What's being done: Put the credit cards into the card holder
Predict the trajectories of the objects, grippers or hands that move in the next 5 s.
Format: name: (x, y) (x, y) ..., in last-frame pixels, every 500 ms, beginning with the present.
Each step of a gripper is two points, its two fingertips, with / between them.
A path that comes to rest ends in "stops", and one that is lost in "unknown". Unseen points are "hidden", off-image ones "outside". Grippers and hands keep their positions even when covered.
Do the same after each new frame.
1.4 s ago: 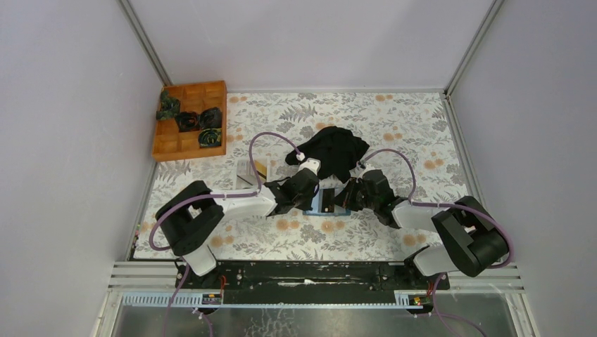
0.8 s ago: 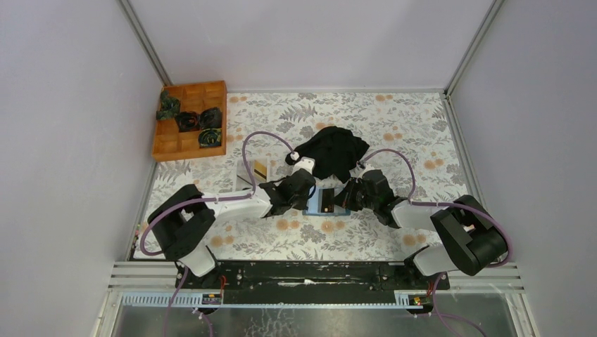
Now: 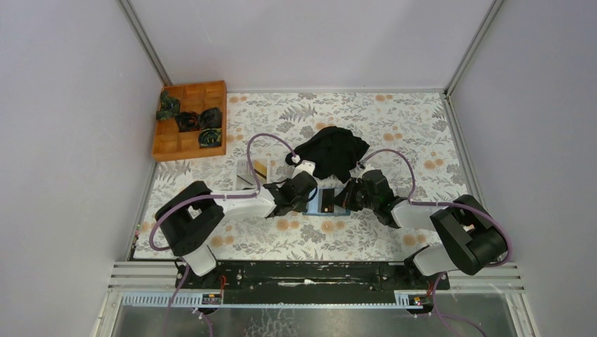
robot's left gripper: (303, 202)/(303, 202) (305, 201)/(305, 201) (306, 202)/(306, 202) (308, 204)/(308, 204) (309, 206)/(309, 206) (310, 208)/(310, 208) (312, 209)/(312, 209) (312, 209)/(312, 209) (312, 210)/(312, 210) (313, 211)/(313, 211) (316, 216)/(316, 216)

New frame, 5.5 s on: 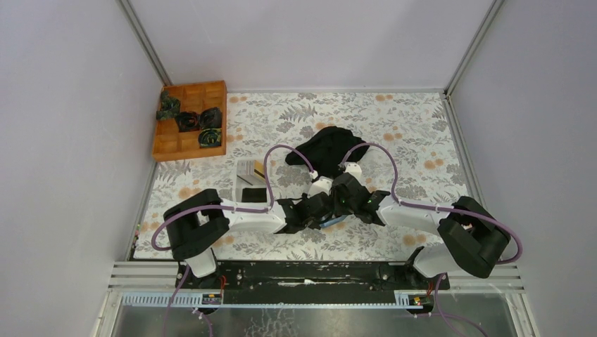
blue card holder: (334, 209) (347, 211) (348, 211) (348, 211) (347, 211) (346, 210) (346, 210) (346, 209) stops
robot's left gripper: (318, 218)/(318, 218) (319, 217)/(319, 217) (321, 209)/(321, 209) (299, 198)/(310, 200) (300, 208)/(314, 211) (306, 210)/(320, 214) (307, 211)/(321, 214) (307, 212)/(321, 216) (307, 214)/(321, 217) (307, 215)/(322, 218) (309, 219)/(323, 220)
robot's right gripper: (329, 206)/(337, 205) (328, 212)/(352, 210) (327, 204)/(351, 201) (331, 179)/(355, 176) (350, 194)/(377, 195) (358, 206)/(383, 211) (360, 212)/(384, 219) (359, 211)/(379, 218) (363, 209)/(373, 213) (367, 210)/(367, 210) (367, 208)/(367, 208)

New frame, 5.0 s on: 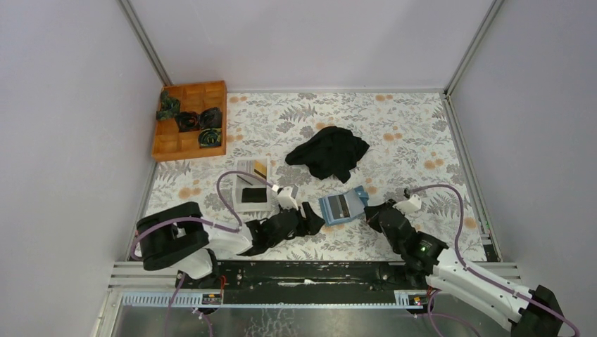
robot's left gripper: (310, 219)/(324, 219) (319, 212)/(328, 205) (320, 215)/(328, 208) (325, 217)/(335, 210) (326, 216)/(334, 208) (318, 214)/(331, 207) (320, 213)/(337, 209) (325, 211)/(343, 208) (332, 210)/(352, 208) (333, 215)/(354, 216) (340, 214)/(361, 215)
robot's right gripper: (366, 208)/(366, 208) (362, 206)/(362, 206) (362, 206)/(362, 206) (362, 205)/(362, 205) (360, 207)/(360, 207) (357, 213)/(357, 213) (355, 216)/(355, 216) (355, 216)/(355, 216) (355, 217)/(355, 217) stops

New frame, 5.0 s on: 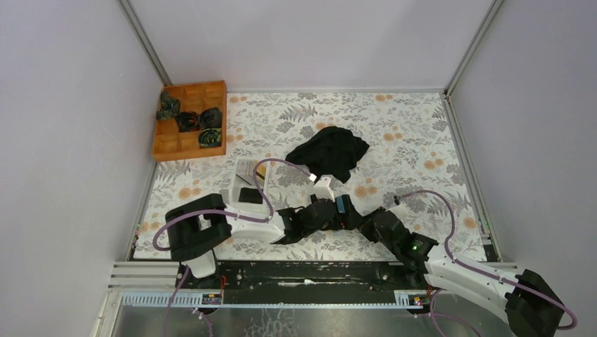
blue card holder: (342, 209) (342, 209) (341, 211) (340, 213) (340, 213) (340, 213) (340, 211) (334, 207) (331, 203) stops
robot's left gripper: (340, 215)/(361, 216) (341, 214)/(362, 215) (336, 217)/(357, 215) (335, 217)/(354, 213) (335, 217)/(351, 211) (334, 216)/(349, 210) (332, 214)/(348, 209) (327, 208)/(344, 205) (322, 202)/(340, 201) stops
robot's right gripper: (353, 221)/(353, 221) (353, 219)/(358, 223) (360, 216)/(366, 221) (358, 213)/(367, 218) (354, 210)/(365, 214) (354, 209)/(365, 213) (357, 208)/(367, 212) (355, 209)/(364, 213) (347, 205)/(356, 211) (343, 202)/(350, 209) (346, 201)/(350, 208)

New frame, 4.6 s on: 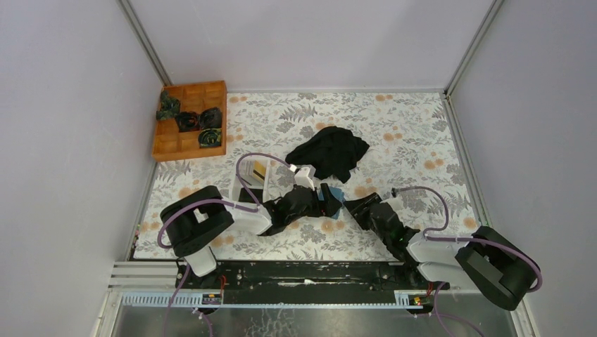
robot's left gripper: (322, 201)/(340, 201) (322, 201)/(340, 201) (321, 199)/(338, 200) (322, 199)/(340, 201) (324, 199)/(341, 202) (319, 200)/(338, 202) (299, 196)/(319, 195) (297, 195)/(311, 194) (299, 190)/(313, 190) stops
robot's right gripper: (345, 202)/(350, 209) (345, 200)/(348, 207) (339, 196)/(341, 202) (338, 196)/(340, 203) (337, 196)/(339, 202) (335, 198)/(337, 202) stops

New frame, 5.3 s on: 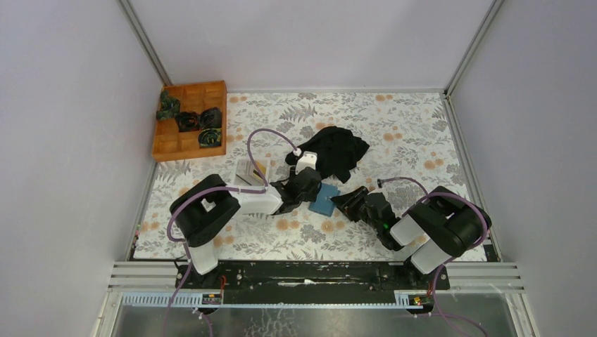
blue card holder: (324, 199) (327, 202) (330, 203) (330, 203) (331, 203) (332, 204) stops
robot's left gripper: (303, 187)/(314, 190) (305, 189)/(317, 192) (307, 190)/(318, 193) (307, 190)/(318, 193) (308, 190)/(319, 193) (311, 191)/(322, 193) (312, 191)/(323, 193) stops

